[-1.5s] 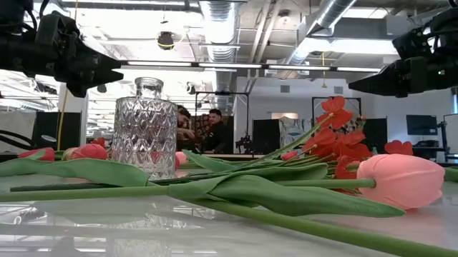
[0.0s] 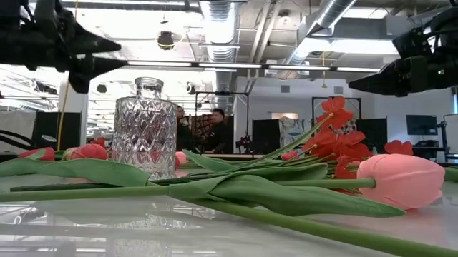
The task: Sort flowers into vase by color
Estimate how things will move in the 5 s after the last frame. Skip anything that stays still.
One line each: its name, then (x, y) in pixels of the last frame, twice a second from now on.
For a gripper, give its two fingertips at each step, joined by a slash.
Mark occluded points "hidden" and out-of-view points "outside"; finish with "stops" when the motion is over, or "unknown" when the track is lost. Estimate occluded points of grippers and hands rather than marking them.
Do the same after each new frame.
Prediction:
red flower bunch: hidden hidden hidden hidden hidden hidden hidden hidden hidden (317, 116) (268, 67)
robot's left gripper: (124, 62)/(121, 48) (143, 29)/(144, 20) (157, 32)/(159, 26) (168, 53)/(169, 49) (174, 52)/(174, 49) (183, 47)/(187, 45) (183, 51)/(186, 49) (180, 58)/(183, 58) (180, 62)/(182, 62) (179, 52)/(178, 49) (156, 51)/(159, 47)
robot's right gripper: (347, 87)/(346, 87) (346, 74)/(345, 75) (332, 77)/(333, 79) (325, 76)/(328, 79) (326, 80)/(334, 87) (346, 119)/(363, 121) (356, 146)/(374, 145) (353, 164)/(371, 163) (361, 172)/(363, 171) (315, 121)/(317, 122) (259, 44)/(259, 45)

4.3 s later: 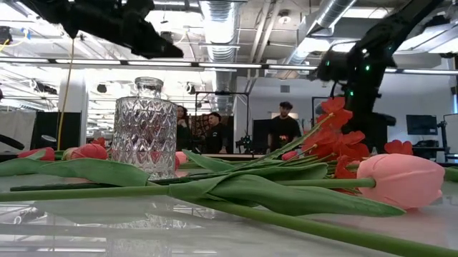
red flower bunch: (336, 136) (287, 86) (238, 37) (199, 41) (184, 49) (178, 56) (175, 77) (167, 89) (163, 90) stops
robot's left gripper: (183, 54)/(181, 52) (164, 54)/(166, 50) (153, 60)/(157, 57) (150, 66)/(154, 66) (148, 76)/(152, 75) (148, 77)/(151, 76) (148, 77)/(152, 76) (148, 77)/(152, 76) (147, 80)/(150, 79) (117, 102)/(127, 99) (96, 144)/(110, 142)
robot's right gripper: (341, 149)/(343, 149) (277, 66)/(278, 67) (228, 52)/(229, 54) (186, 57)/(187, 58) (177, 71)/(178, 72) (172, 79)/(173, 80) (168, 99)/(169, 100) (164, 100)/(173, 104) (173, 89)/(188, 94) (212, 67)/(222, 76) (228, 76)/(236, 85)

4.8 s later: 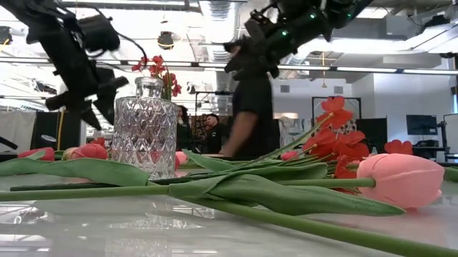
red flower bunch: (104, 153) (104, 153) (109, 153) (111, 136) (108, 107) (109, 59) (141, 26) (189, 23) (191, 39) (193, 51) (192, 61)
robot's left gripper: (101, 130)/(114, 127) (89, 153)/(104, 152) (85, 164)/(99, 165) (100, 151)/(100, 151) (104, 115)/(105, 115) (94, 79)/(95, 79) (149, 11)/(149, 10) (188, 36)/(189, 36) (188, 60)/(189, 60) (188, 70)/(189, 70) (191, 83)/(192, 83)
robot's right gripper: (225, 71)/(234, 80) (228, 77)/(235, 86) (228, 76)/(235, 85) (229, 79)/(236, 87) (232, 83)/(239, 92) stops

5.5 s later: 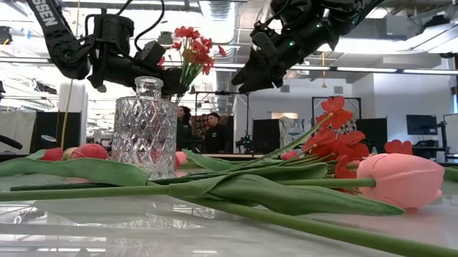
red flower bunch: (190, 70) (188, 79) (186, 88) stops
red flower bunch: (290, 156) (290, 156) (290, 156) (290, 156) (290, 156) (290, 156) (290, 156) (306, 139) (325, 119) (345, 98) (317, 63)
robot's left gripper: (185, 89)/(187, 89) (181, 88)/(188, 90) (176, 84)/(183, 86) (171, 88)/(176, 88) (170, 82)/(171, 82) (169, 80)/(167, 80) (169, 79)/(166, 78) (168, 80)/(166, 79) (168, 81)/(166, 81) (171, 73)/(171, 73) (179, 52)/(181, 47)
robot's right gripper: (232, 83)/(239, 92) (232, 83)/(239, 91) (232, 83)/(239, 91) (232, 74)/(231, 82) (230, 42)/(219, 61) (210, 90)/(202, 109) (229, 165)/(223, 165) (248, 205)/(239, 192) (276, 195)/(275, 195) (320, 124)/(317, 123) (288, 77)/(287, 76)

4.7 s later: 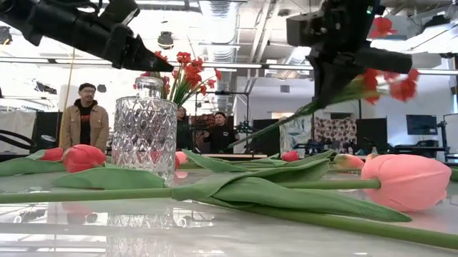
red flower bunch: (347, 87) (297, 46) (240, 32) (229, 29) (218, 26) (208, 24) (194, 19) (180, 14) (168, 14) (165, 25) (174, 37)
robot's left gripper: (172, 69)/(173, 69) (187, 40)/(188, 29) (193, 56)/(195, 44) (196, 45)/(195, 28) (196, 40)/(194, 22) (193, 31)/(192, 26) (196, 31)/(196, 31) (197, 21)/(197, 21) (168, 19)/(168, 19) (168, 44)/(168, 44) (174, 58)/(174, 58)
robot's right gripper: (324, 106)/(321, 104) (268, 67)/(266, 65) (224, 42)/(223, 40) (215, 32)/(214, 30) (203, 29)/(202, 26) (198, 27)/(197, 24) (201, 35)/(193, 20) (221, 47)/(209, 26) (250, 81)/(240, 73) (232, 80)/(225, 75) (232, 78)/(225, 73)

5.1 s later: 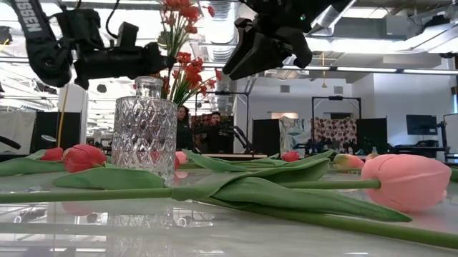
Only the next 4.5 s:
red flower bunch: (175, 39) (180, 49) (181, 54) (182, 66) (180, 68) (188, 70) (193, 77) stops
robot's left gripper: (177, 61)/(177, 61) (180, 69)/(180, 69) (180, 76)/(180, 76) (183, 89)/(183, 89) (179, 90)/(181, 90) (180, 89)/(184, 88) (179, 93)/(183, 94) (169, 89)/(172, 90) (162, 91)/(164, 89) (155, 91)/(157, 87)
robot's right gripper: (232, 78)/(225, 73) (232, 78)/(225, 73) (232, 78)/(225, 73) (232, 77)/(225, 72) (232, 77)/(225, 72) (232, 77)/(225, 72) (232, 78)/(225, 72) (226, 74)/(223, 69) (206, 64)/(212, 68) (190, 68)/(197, 72)

